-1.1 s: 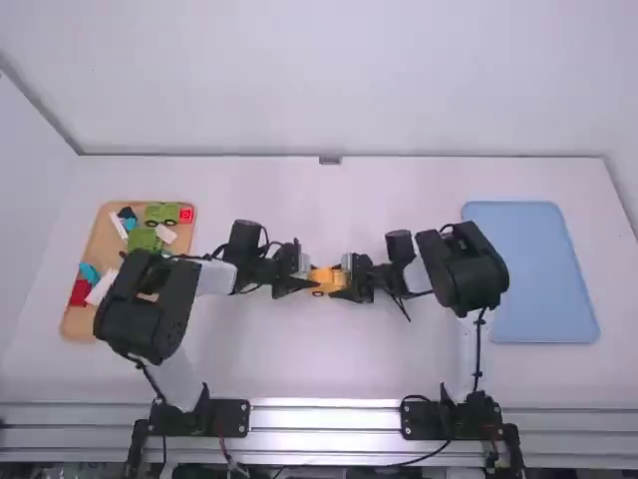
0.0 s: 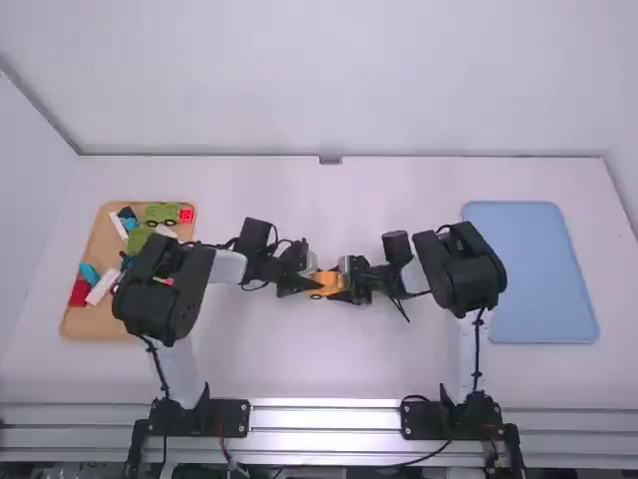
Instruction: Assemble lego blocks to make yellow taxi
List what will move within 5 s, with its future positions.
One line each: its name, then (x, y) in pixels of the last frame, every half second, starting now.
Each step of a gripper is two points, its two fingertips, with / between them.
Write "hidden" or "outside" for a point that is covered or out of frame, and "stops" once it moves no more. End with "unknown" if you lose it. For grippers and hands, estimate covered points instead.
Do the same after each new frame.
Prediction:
yellow lego taxi: (326, 283) (328, 283) (329, 283) (329, 283) (327, 283) (325, 283) (326, 276) (392, 241) (488, 242) (521, 265) hidden
robot's left gripper: (323, 275)/(323, 286) (327, 275)/(327, 286) (328, 276)/(328, 288) (329, 275)/(330, 286) (327, 274)/(328, 287) (324, 274)/(325, 291) (286, 247)/(292, 285) (242, 227)/(261, 257) (236, 226)/(258, 253) (216, 221)/(247, 234) (199, 214)/(237, 223)
robot's right gripper: (327, 294)/(327, 273) (329, 293)/(329, 273) (330, 293)/(330, 273) (331, 292)/(331, 272) (329, 293)/(329, 273) (327, 294)/(327, 273) (327, 292)/(327, 272) (375, 241)/(386, 225) (499, 251)/(524, 253) (513, 270)/(540, 278) (506, 266)/(549, 279)

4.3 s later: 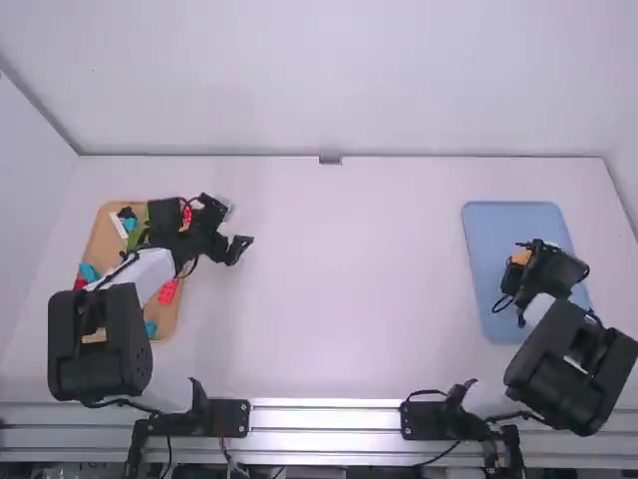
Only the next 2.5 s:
yellow lego taxi: (521, 265) hidden hidden hidden hidden (518, 288)
robot's left gripper: (224, 220)/(252, 240) (211, 224)/(244, 233) (195, 202)/(239, 213) (179, 207)/(220, 211) (190, 248)/(214, 249) (205, 277)/(214, 278)
robot's right gripper: (512, 268)/(536, 274) (505, 272)/(546, 286) (491, 234)/(541, 242) (451, 241)/(491, 242) (442, 276)/(463, 276) (452, 275)/(461, 275)

